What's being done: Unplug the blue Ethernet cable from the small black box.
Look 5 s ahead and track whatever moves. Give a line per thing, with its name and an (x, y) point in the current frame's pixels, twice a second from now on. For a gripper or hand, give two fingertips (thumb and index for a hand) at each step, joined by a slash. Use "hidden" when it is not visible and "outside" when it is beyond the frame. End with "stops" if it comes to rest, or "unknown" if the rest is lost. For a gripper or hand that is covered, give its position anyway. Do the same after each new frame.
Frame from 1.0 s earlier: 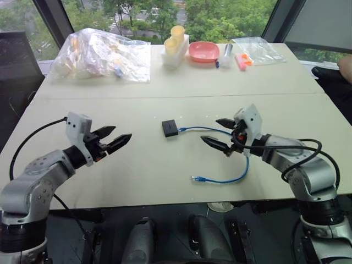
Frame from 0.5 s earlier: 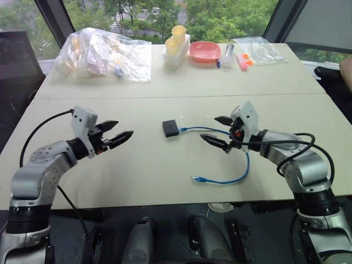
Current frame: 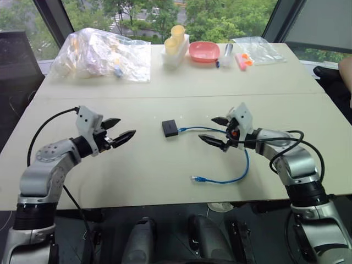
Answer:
small black box: (170, 128) (167, 129) (163, 125) (175, 101) (165, 98) (160, 101) (157, 101) (157, 99) (166, 88) stops
blue Ethernet cable: (221, 155) (219, 155) (214, 154) (219, 145) (216, 145) (212, 146) (208, 145) (209, 142) (217, 134) (220, 133) (224, 133)
left gripper: (136, 130)/(121, 119) (144, 144)/(133, 130) (140, 153)/(128, 138) (123, 105)/(112, 98) (151, 102)/(147, 95) (162, 102)/(159, 96) (159, 101)/(157, 97) (158, 97)/(157, 95) (165, 85)/(163, 84) stops
right gripper: (198, 135)/(211, 119) (178, 133)/(186, 117) (171, 132)/(172, 128) (184, 108)/(185, 104) (177, 107)/(177, 102) (171, 109)/(172, 104) (176, 120)/(184, 99) (176, 115)/(188, 100) (175, 97)/(177, 94) (176, 93)/(178, 90) (178, 92)/(179, 90)
human hand: outside (347, 104)/(351, 109) (339, 101)/(347, 109) (346, 104)/(350, 109) stops

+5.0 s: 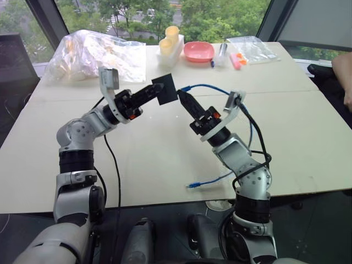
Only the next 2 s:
small black box: (164, 89) (157, 99) (165, 105) (192, 108) (196, 125)
blue Ethernet cable: (224, 133) (227, 130) (257, 141) (252, 160) (252, 160)
left gripper: (164, 86)/(162, 85) (156, 98)/(154, 96) (166, 106)/(163, 102) (196, 110)/(191, 103) (205, 122)/(192, 108)
right gripper: (178, 92)/(179, 90) (189, 93)/(191, 90) (223, 105)/(228, 104) (223, 118)/(241, 120) (213, 123)/(232, 121)

